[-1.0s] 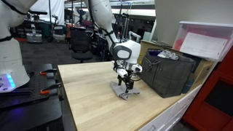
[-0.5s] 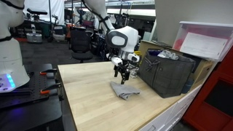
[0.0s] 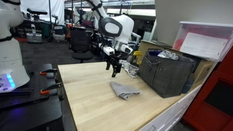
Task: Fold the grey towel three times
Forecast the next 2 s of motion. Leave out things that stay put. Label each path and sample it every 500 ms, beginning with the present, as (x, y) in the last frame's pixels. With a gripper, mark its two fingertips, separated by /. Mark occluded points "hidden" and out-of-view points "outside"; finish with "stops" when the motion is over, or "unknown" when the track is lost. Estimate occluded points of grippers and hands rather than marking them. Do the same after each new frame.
gripper: (113, 77)/(108, 70) (115, 70)/(108, 64) (115, 52)/(108, 48) (116, 45)/(110, 41) (120, 43)/(113, 39)

